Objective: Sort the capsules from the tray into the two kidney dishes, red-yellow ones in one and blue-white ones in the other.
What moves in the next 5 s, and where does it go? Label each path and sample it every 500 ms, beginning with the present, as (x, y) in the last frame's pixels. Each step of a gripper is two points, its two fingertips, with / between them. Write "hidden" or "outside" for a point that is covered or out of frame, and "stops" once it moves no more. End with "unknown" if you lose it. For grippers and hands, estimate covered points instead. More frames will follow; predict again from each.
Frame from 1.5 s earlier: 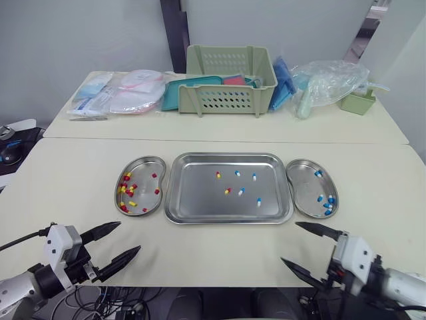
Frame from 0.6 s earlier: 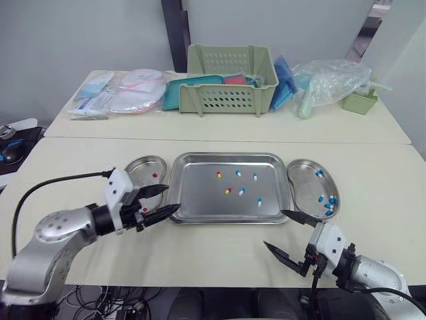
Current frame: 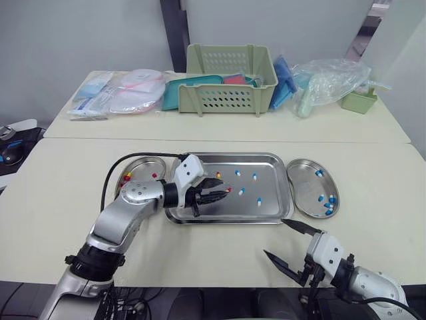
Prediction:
red-yellow capsule: (228, 191) hidden hidden hidden hidden hidden (136, 203) stops
left gripper: (224, 182)/(229, 193) (227, 184)/(231, 192) (230, 187)/(233, 192) (203, 177)/(204, 180) (150, 165)/(153, 167) (114, 180)/(125, 181) (70, 195)/(97, 199) (52, 218)/(84, 222) (49, 236)/(82, 241) (75, 224)/(104, 234) (101, 213)/(126, 228)
right gripper: (280, 219)/(263, 250) (279, 220)/(262, 250) (278, 220)/(260, 249) (272, 216)/(256, 247) (258, 208)/(246, 243) (261, 203)/(250, 238) (288, 204)/(276, 235) (332, 207)/(318, 235) (363, 209)/(347, 235) (322, 207)/(306, 235) (282, 205)/(264, 235)

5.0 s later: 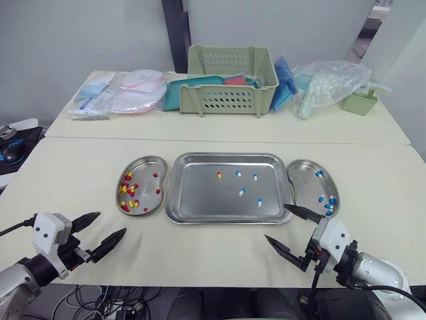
red-yellow capsule: (219, 175) (219, 175) (219, 175) (219, 175) (213, 175) (182, 174) (152, 174) (134, 173) hidden (138, 188) (138, 188)
left gripper: (101, 213)/(126, 228) (132, 201)/(152, 215) (163, 190)/(178, 202) (194, 179)/(203, 190) (212, 170)/(217, 179) (182, 171)/(187, 178) (151, 172)/(156, 176) (131, 173)/(140, 175) (105, 174)/(126, 178) (61, 200)/(86, 204) (35, 246)/(68, 251)
right gripper: (282, 205)/(264, 235) (280, 208)/(262, 237) (278, 211)/(259, 240) (275, 214)/(256, 243) (272, 216)/(253, 244) (264, 211)/(248, 242) (256, 207)/(243, 240) (248, 202)/(239, 238) (257, 198)/(247, 233) (302, 192)/(290, 224) (379, 189)/(363, 214)

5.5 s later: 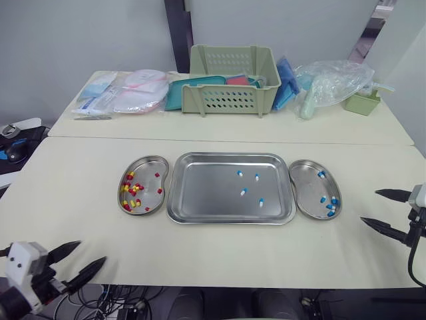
blue-white capsule: (242, 191) (242, 191) (242, 191) (242, 191) (242, 191) (242, 191) (242, 191) (260, 192) (291, 193) (317, 195) (307, 204)
left gripper: (81, 241)/(107, 257) (158, 219)/(172, 253) (169, 216)/(184, 248) (177, 210)/(192, 242) (181, 208)/(196, 239) (183, 207)/(198, 238) (185, 206)/(200, 237) (190, 205)/(204, 238) (196, 204)/(208, 240) (201, 205)/(212, 243) (190, 202)/(203, 234)
right gripper: (375, 191)/(360, 217) (380, 202)/(366, 229) (379, 209)/(366, 240) (298, 192)/(294, 215) (261, 185)/(259, 203) (253, 187)/(250, 199) (245, 188)/(241, 196) (260, 188)/(254, 195) (289, 188)/(283, 195) (314, 190)/(308, 196) (327, 187)/(311, 201)

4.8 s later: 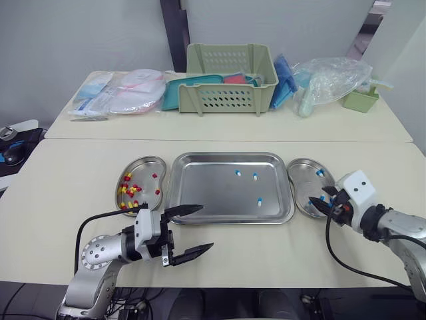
left gripper: (204, 207)/(214, 243) (168, 194)/(187, 219) (146, 215)/(165, 238) (123, 235)/(144, 257) (140, 230)/(160, 253) (177, 207)/(197, 231) (184, 203)/(204, 226) (187, 202)/(207, 224) (189, 201)/(209, 224) (190, 203)/(210, 226) (198, 208)/(213, 238)
right gripper: (322, 188)/(308, 197) (335, 185)/(314, 208) (355, 193)/(337, 218) (375, 202)/(360, 229) (387, 210)/(373, 237) (365, 198)/(352, 227) (297, 187)/(287, 208) (251, 177)/(242, 187) (239, 167)/(233, 174) (247, 169)/(242, 173) (286, 176)/(283, 179)

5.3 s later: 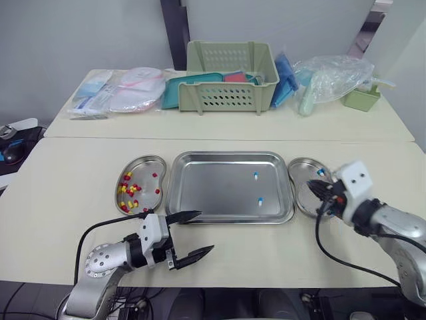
left gripper: (202, 212)/(214, 245) (203, 213)/(215, 248) (132, 202)/(156, 223) (53, 198)/(88, 205) (23, 227)/(59, 230) (47, 217)/(79, 227) (133, 203)/(154, 229) (176, 204)/(192, 232) (185, 206)/(200, 235) (191, 207)/(206, 237) (193, 207)/(207, 237)
right gripper: (310, 181)/(307, 183) (328, 183)/(313, 188) (350, 189)/(333, 206) (371, 196)/(355, 224) (380, 203)/(368, 231) (379, 207)/(367, 236) (381, 213)/(369, 242) (370, 208)/(359, 239) (339, 190)/(330, 226) (273, 191)/(267, 208) (262, 193)/(256, 207)

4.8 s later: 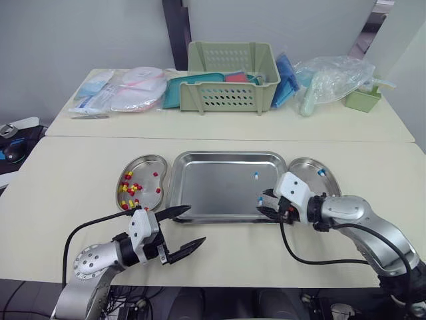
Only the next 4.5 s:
blue-white capsule: hidden hidden hidden hidden hidden (312, 206) (317, 205) stops
blue-white capsule: (260, 202) (260, 202) (260, 202) (266, 200) (301, 195) (316, 193) (305, 186) (300, 185) (302, 193) (305, 198)
left gripper: (192, 207)/(206, 237) (194, 207)/(208, 237) (195, 208)/(209, 239) (197, 209)/(210, 241) (207, 209)/(219, 243) (213, 205)/(225, 240) (213, 203)/(225, 238) (191, 192)/(207, 222) (110, 197)/(136, 213) (39, 226)/(72, 229)
right gripper: (262, 193)/(256, 207) (261, 193)/(256, 207) (259, 195)/(256, 205) (265, 194)/(262, 203) (299, 190)/(296, 198) (320, 188)/(313, 196) (333, 182)/(319, 200) (348, 183)/(330, 208) (372, 200)/(354, 226) (393, 216)/(373, 241)

